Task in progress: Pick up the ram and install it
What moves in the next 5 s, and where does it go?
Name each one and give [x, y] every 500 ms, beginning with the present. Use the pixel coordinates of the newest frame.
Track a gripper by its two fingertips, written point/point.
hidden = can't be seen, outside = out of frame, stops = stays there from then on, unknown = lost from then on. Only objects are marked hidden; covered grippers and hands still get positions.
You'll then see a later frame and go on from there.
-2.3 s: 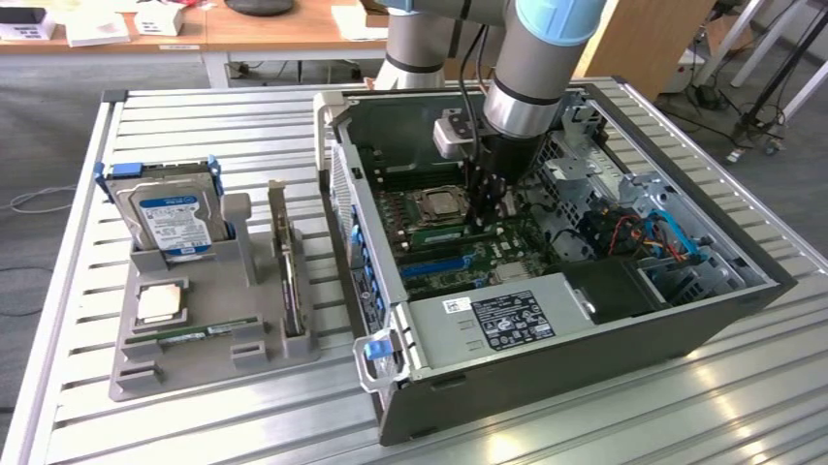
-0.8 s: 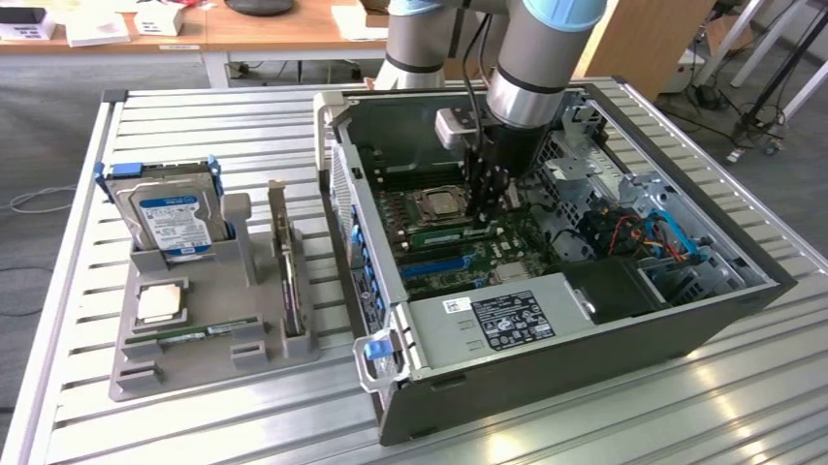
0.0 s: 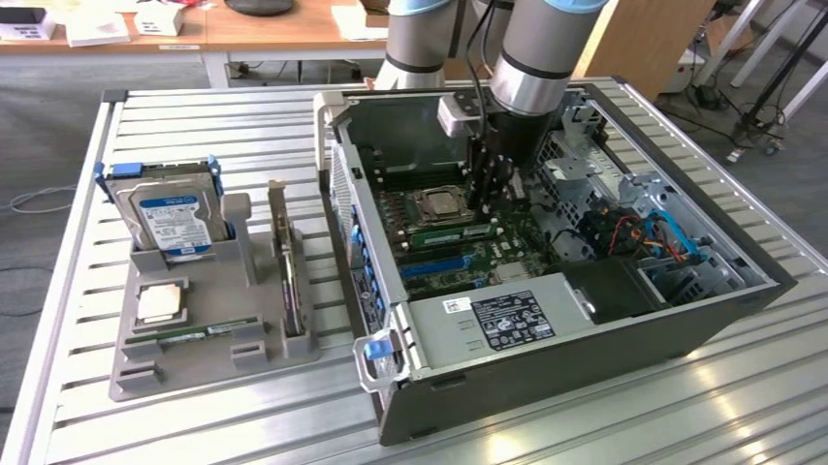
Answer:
gripper: [475, 209]/[481, 220] [475, 208]/[481, 219] [475, 208]/[481, 220] [475, 208]/[481, 219] [477, 213]/[479, 215] [478, 214]/[478, 214] [478, 214]/[478, 214] [469, 215]/[469, 216] [457, 217]/[457, 218] [448, 219]/[448, 219] [446, 219]/[446, 219]

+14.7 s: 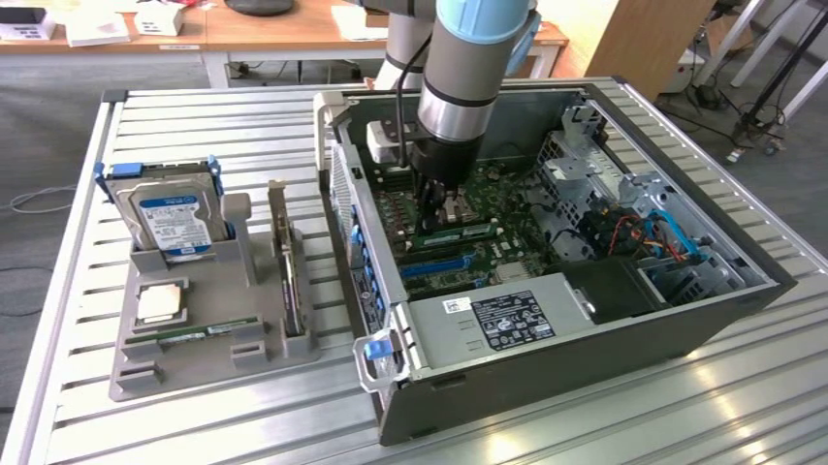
gripper: [423, 234]/[423, 234] [423, 233]/[424, 234] [424, 229]/[424, 230] [425, 225]/[425, 225] [426, 222]/[426, 222] [426, 221]/[426, 221] [432, 220]/[432, 221] [442, 219]/[442, 219] [451, 218]/[451, 218] [461, 216]/[461, 216] [469, 215]/[469, 215]

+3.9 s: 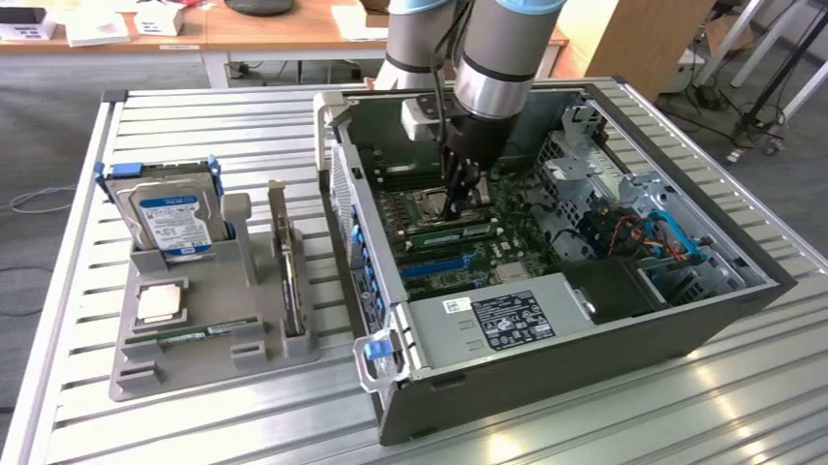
gripper: [449, 218]/[449, 218] [459, 216]/[459, 217] [467, 215]/[468, 216] [469, 215]/[469, 215] [471, 215]/[471, 215] [471, 216]/[471, 216] stops

